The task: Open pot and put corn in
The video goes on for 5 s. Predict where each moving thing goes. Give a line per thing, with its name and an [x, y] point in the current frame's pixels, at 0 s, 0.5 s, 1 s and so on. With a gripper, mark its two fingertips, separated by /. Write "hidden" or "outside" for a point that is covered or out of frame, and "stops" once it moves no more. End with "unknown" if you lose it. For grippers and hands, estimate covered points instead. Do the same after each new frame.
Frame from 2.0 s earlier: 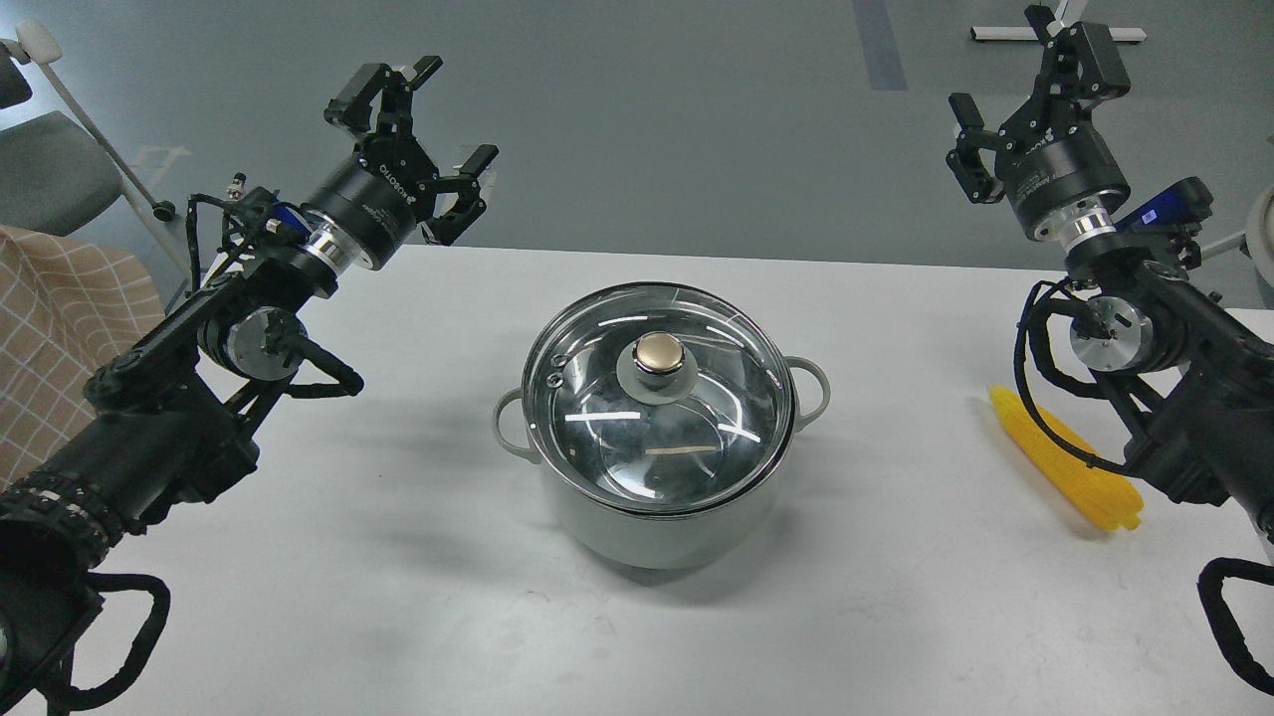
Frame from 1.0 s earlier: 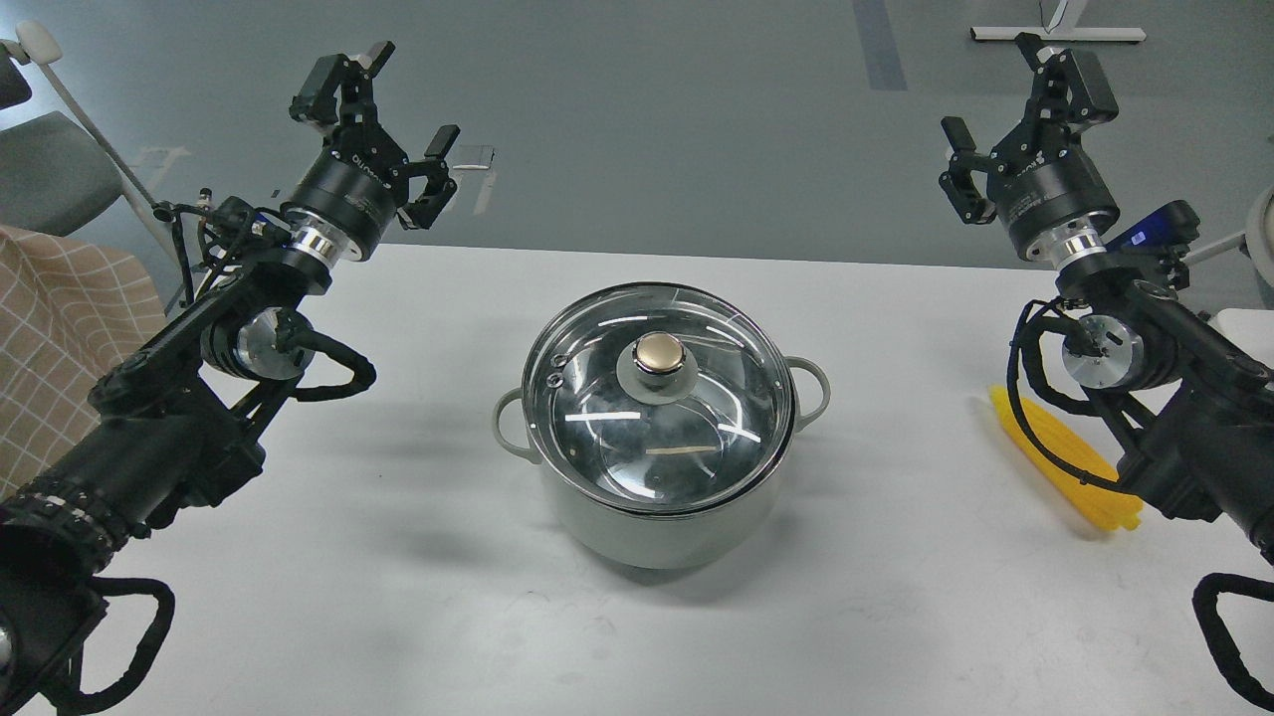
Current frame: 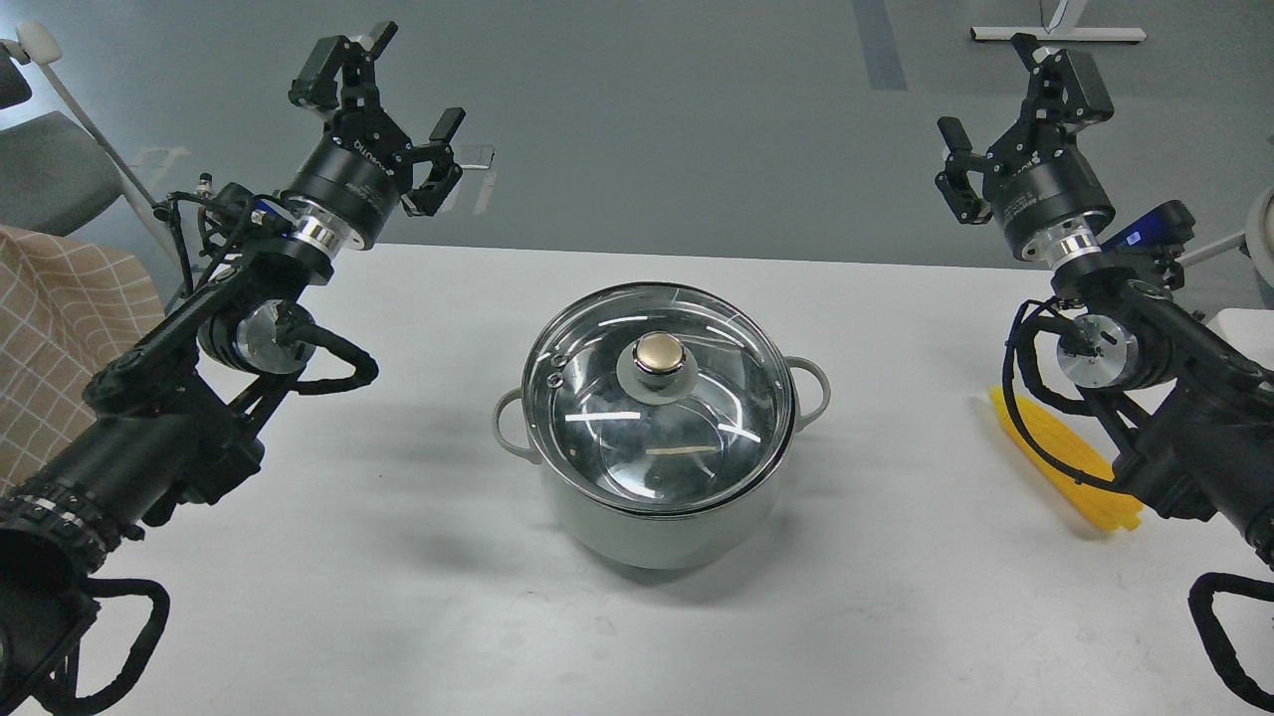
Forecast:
glass pot lid: [659, 396] [659, 396] [659, 396] [659, 396] [659, 396] [663, 400] [672, 387] [456, 300] [303, 296] [304, 351] [305, 404]
robot's left gripper: [383, 26]/[451, 104] outside/[491, 48] [693, 241]/[641, 171] [699, 363]/[660, 284] [694, 380]/[657, 309] [688, 356]/[674, 331] [699, 347]/[695, 338] [562, 195]/[556, 184] [308, 267]/[300, 258] [279, 318]/[270, 314] [302, 354]/[290, 350]
robot's right gripper: [1025, 39]/[951, 115] [1056, 31]/[982, 109] [1091, 45]/[1017, 123] [1089, 53]/[1015, 129] [1085, 61]/[1012, 137] [1083, 65]/[1011, 141] [1084, 65]/[1011, 141] [1085, 64]/[1013, 139] [1084, 64]/[1011, 140] [1084, 66]/[1012, 141] [1079, 74]/[1008, 149]

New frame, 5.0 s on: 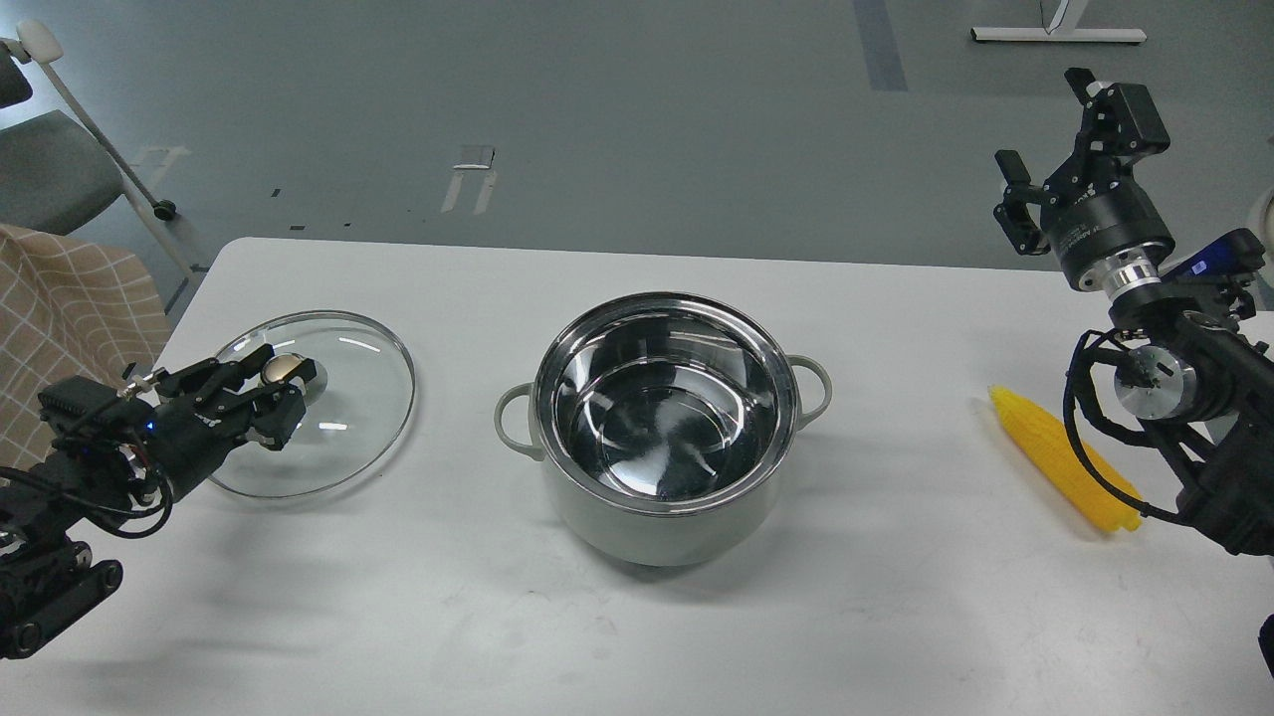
yellow corn cob: [1067, 459] [1067, 459] [1067, 459] [1067, 459] [1067, 459] [1069, 458] [1072, 456] [1064, 296] [805, 217] [695, 350] [678, 394]
robot's left gripper: [302, 352]/[290, 348] [327, 373]/[275, 359] [306, 299]/[250, 292] outside/[255, 74] outside/[334, 56] outside/[352, 65] stops
robot's right gripper: [1079, 73]/[1009, 148] [1077, 79]/[1006, 153] [1105, 59]/[1032, 136] [1116, 16]/[1111, 89] [1089, 337]/[1162, 311] [1040, 434]/[1102, 407] [1052, 445]/[1052, 445] [1048, 279]/[1048, 279] [787, 178]/[787, 178] [678, 354]/[680, 350] [650, 403]/[676, 349]

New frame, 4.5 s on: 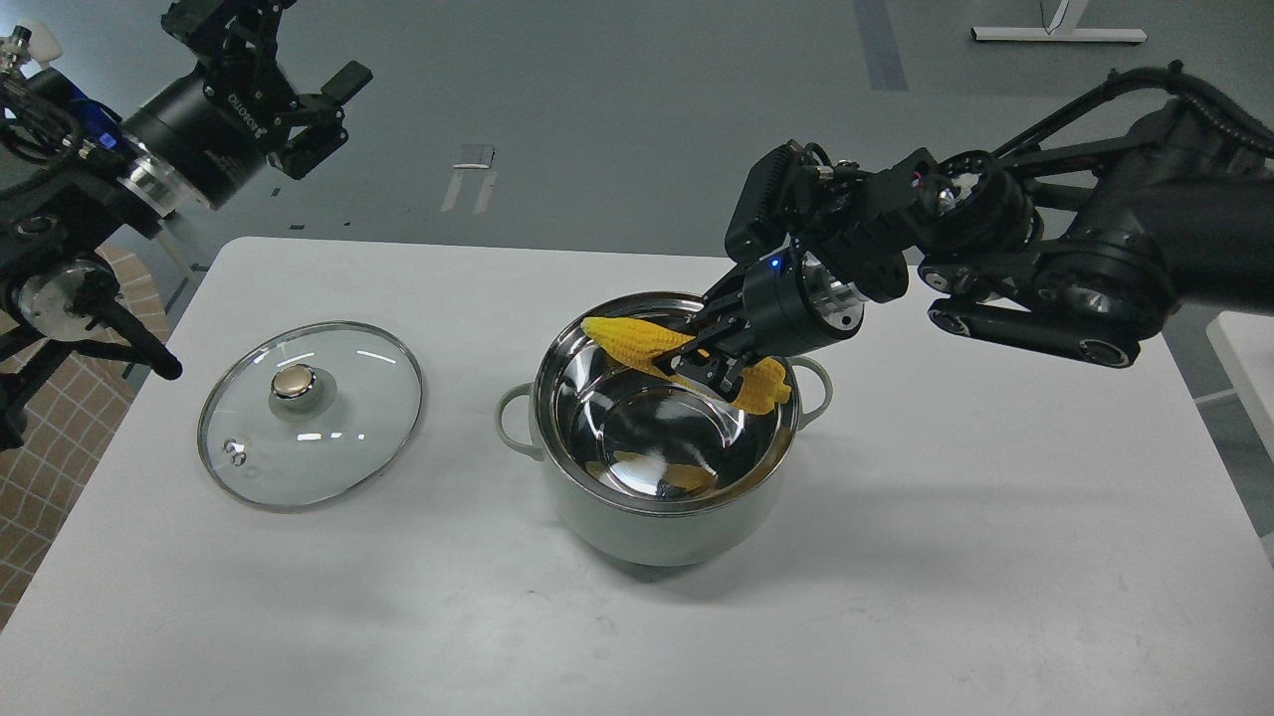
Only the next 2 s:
yellow corn cob: [687, 364] [677, 397] [668, 431] stops
robot's left gripper: outside/[357, 61] outside/[357, 61] outside/[352, 59] outside/[410, 84] [436, 67]/[486, 144]
robot's right gripper: [672, 361]/[675, 355] [649, 404]/[676, 348] [602, 244]/[659, 197] outside/[843, 12] [960, 60]/[913, 138]

